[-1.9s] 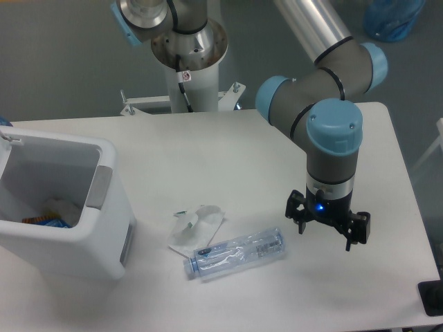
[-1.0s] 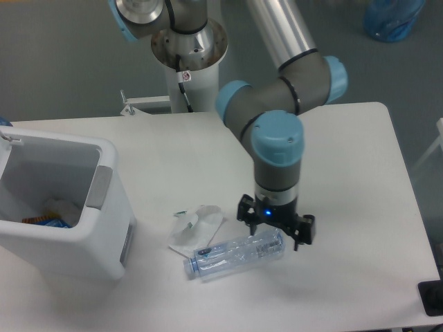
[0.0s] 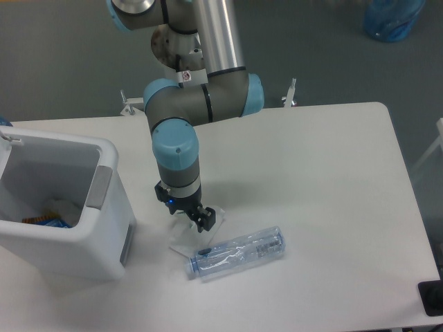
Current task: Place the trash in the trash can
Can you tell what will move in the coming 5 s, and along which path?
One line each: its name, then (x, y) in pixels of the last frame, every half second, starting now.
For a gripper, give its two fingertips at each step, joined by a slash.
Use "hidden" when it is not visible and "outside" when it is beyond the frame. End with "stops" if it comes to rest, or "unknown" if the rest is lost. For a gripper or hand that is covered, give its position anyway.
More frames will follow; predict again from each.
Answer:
crumpled white plastic wrapper: (196, 230) (195, 235) (194, 233) (195, 223) (153, 193) (108, 196) (65, 210) stops
gripper: (200, 229)/(176, 213) (185, 225)/(185, 225) (188, 216)/(188, 216) (189, 204)/(189, 204) (158, 170)/(158, 170) (74, 137)/(74, 137) (78, 151)/(30, 114) (143, 204)/(94, 173) (235, 259)/(189, 241) (228, 272)/(190, 253) (215, 280)/(182, 261)

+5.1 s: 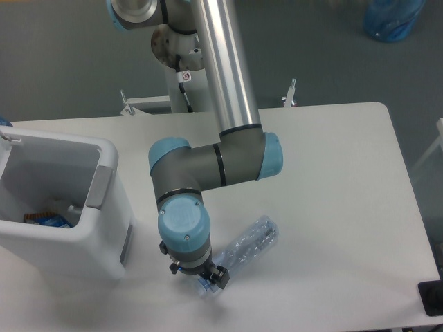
clear plastic bottle: (237, 256) (237, 256) (233, 251) (232, 247) (222, 247) (179, 237) (120, 215) (48, 174) (30, 182) (37, 202) (38, 213)
gripper: (215, 281)/(182, 262) (213, 301)/(182, 278) (210, 297)/(189, 280) (198, 291)/(198, 291) (203, 291)/(203, 291) (184, 265)/(184, 265) (106, 234)/(106, 234) (1, 160)/(1, 160) outside outside (131, 222)/(77, 181)

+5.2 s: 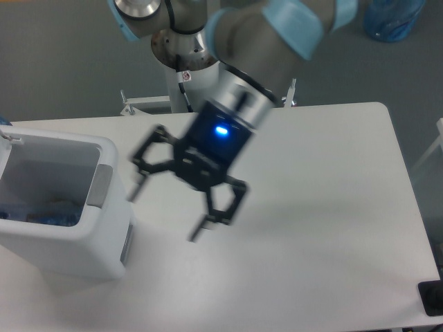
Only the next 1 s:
gripper: (187, 235)/(134, 199) (285, 245)/(236, 224) (324, 244)/(276, 233)

